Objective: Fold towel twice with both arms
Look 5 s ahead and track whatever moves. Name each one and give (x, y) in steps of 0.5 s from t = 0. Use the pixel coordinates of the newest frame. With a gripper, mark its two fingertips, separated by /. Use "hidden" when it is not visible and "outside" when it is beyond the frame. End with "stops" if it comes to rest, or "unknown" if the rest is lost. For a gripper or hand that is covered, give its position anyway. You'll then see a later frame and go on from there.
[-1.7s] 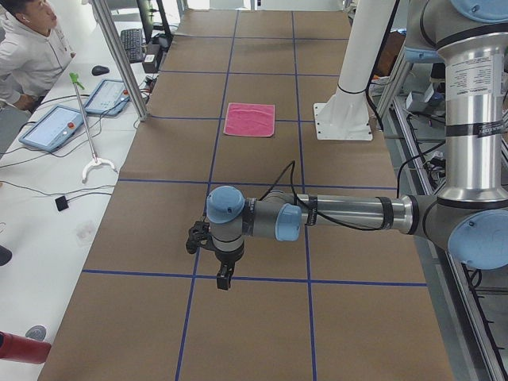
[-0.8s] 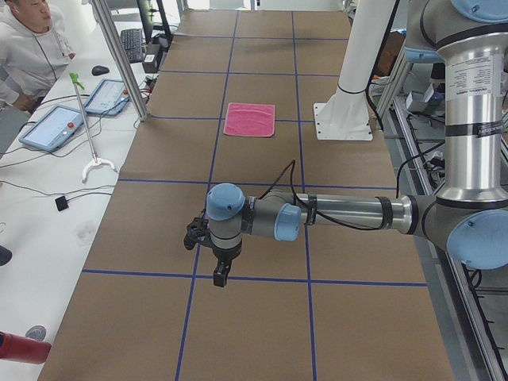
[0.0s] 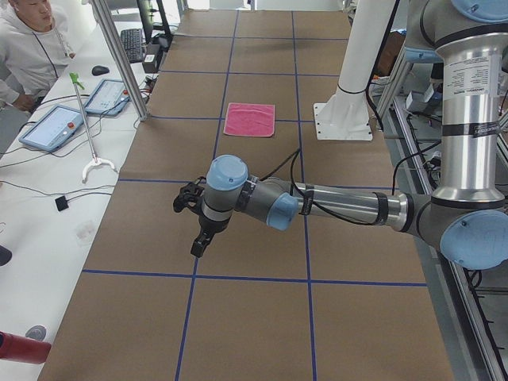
robot's left gripper: (199, 254)/(215, 231) (189, 237)/(205, 215) (191, 191)/(202, 171) (207, 161)/(211, 140) (233, 141)/(231, 121) (256, 133)/(251, 115) (266, 132)/(262, 116) (268, 135)/(265, 126) (270, 138)/(268, 130) (271, 135)/(271, 133) (271, 133)/(271, 133)
robot's right gripper: (249, 5)/outside (243, 7)/outside (232, 22)/(231, 16) (225, 35)/(230, 32) (235, 57)/(242, 56) (252, 67)/(257, 67) (255, 70)/(261, 70) (256, 70)/(261, 70) stops

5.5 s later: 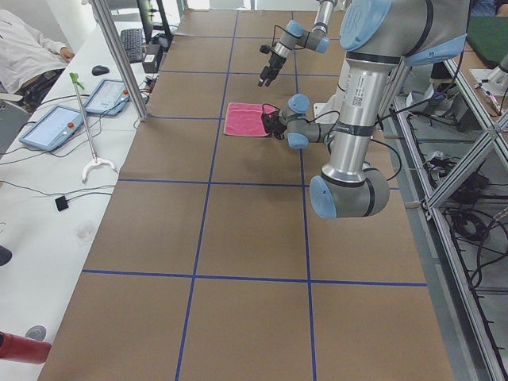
robot's right gripper: (260, 87)/(266, 87) (261, 99)/(268, 98) (266, 103)/(273, 102) (268, 104)/(273, 103) stops

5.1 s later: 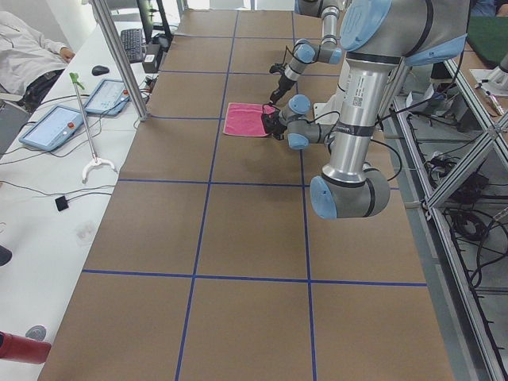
robot's left gripper: (271, 133)/(270, 133) (271, 133)/(271, 133) (271, 133)/(271, 133) (271, 133)/(271, 133) (272, 125)/(272, 125) (276, 113)/(276, 113) (272, 119)/(272, 119) (263, 119)/(263, 119) (253, 119)/(253, 119) (249, 120)/(249, 120) (247, 120)/(247, 119)
robot's right gripper: (270, 106)/(273, 105) (270, 107)/(273, 105) (271, 107)/(272, 106) (270, 105)/(270, 105) (270, 99)/(270, 99) (272, 92)/(272, 92) (264, 94)/(265, 94) (258, 94)/(258, 94) (254, 93)/(254, 93) (250, 93)/(251, 93) (246, 96)/(246, 96)

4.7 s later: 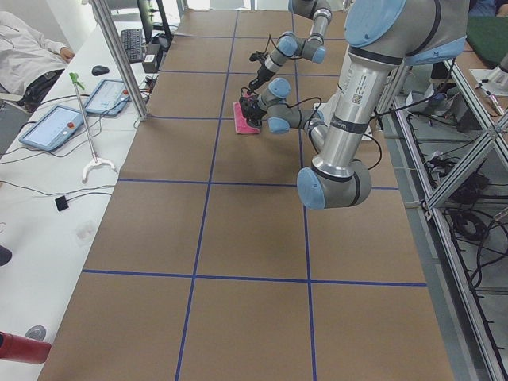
robot's left gripper: (248, 119)/(248, 119) (247, 120)/(246, 120) (246, 120)/(246, 120) (245, 122)/(245, 122) (242, 127)/(241, 122) (241, 131)/(237, 115) (246, 131)/(242, 114) (249, 136)/(247, 119) (249, 137)/(247, 122) (253, 135)/(251, 123) (257, 133)/(254, 122)
robot's right gripper: (249, 95)/(249, 95) (246, 96)/(246, 95) (244, 96)/(244, 96) (242, 95)/(244, 95) (236, 95)/(244, 91) (234, 93)/(243, 88) (227, 83)/(234, 76) (223, 65)/(227, 57) (220, 51)/(222, 43) stops

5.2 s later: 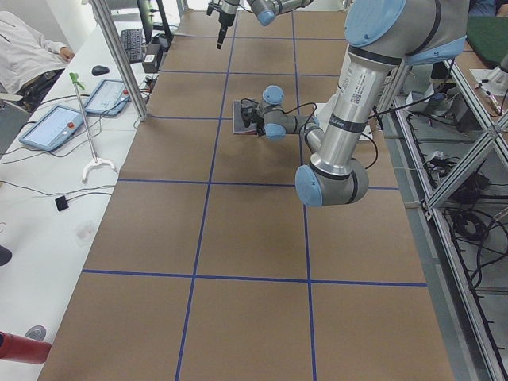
pink and grey towel: (246, 117) (246, 117) (246, 117) (246, 117) (246, 117) (246, 117) (248, 115) (252, 113) (256, 110) (257, 108) (259, 107)
robot's left gripper: (257, 134)/(253, 123) (257, 134)/(253, 123) (256, 134)/(252, 125) (257, 134)/(253, 125) (258, 133)/(255, 126) (257, 131)/(255, 127) (257, 128)/(256, 127) (263, 120)/(263, 120) (276, 107)/(276, 107) (279, 100)/(279, 99) (279, 97)/(279, 97)

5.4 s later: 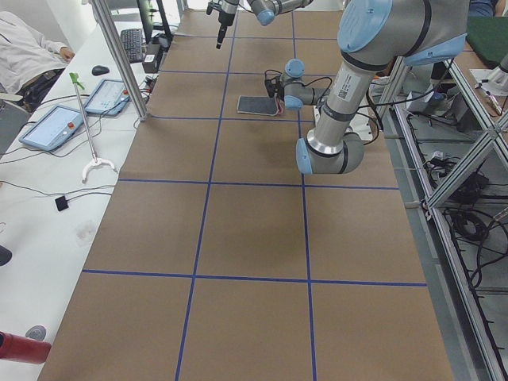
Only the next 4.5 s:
pink and grey towel: (260, 106) (257, 105) (255, 103) (251, 102) (248, 101) stops
robot's left gripper: (278, 96)/(278, 96) (276, 93)/(276, 92) (264, 89)/(264, 89) (254, 86)/(254, 86) (243, 86)/(243, 85) (239, 92)/(239, 92) (238, 93)/(238, 92) (240, 94)/(237, 86) (237, 93)/(235, 79) (225, 121)/(229, 107)
robot's right gripper: (219, 50)/(221, 42) (219, 49)/(221, 42) (219, 49)/(222, 42) (219, 50)/(222, 42) (219, 49)/(222, 42) (219, 49)/(222, 42) (219, 49)/(222, 42) (219, 50)/(222, 42) (218, 47)/(220, 39) (217, 30)/(218, 21)

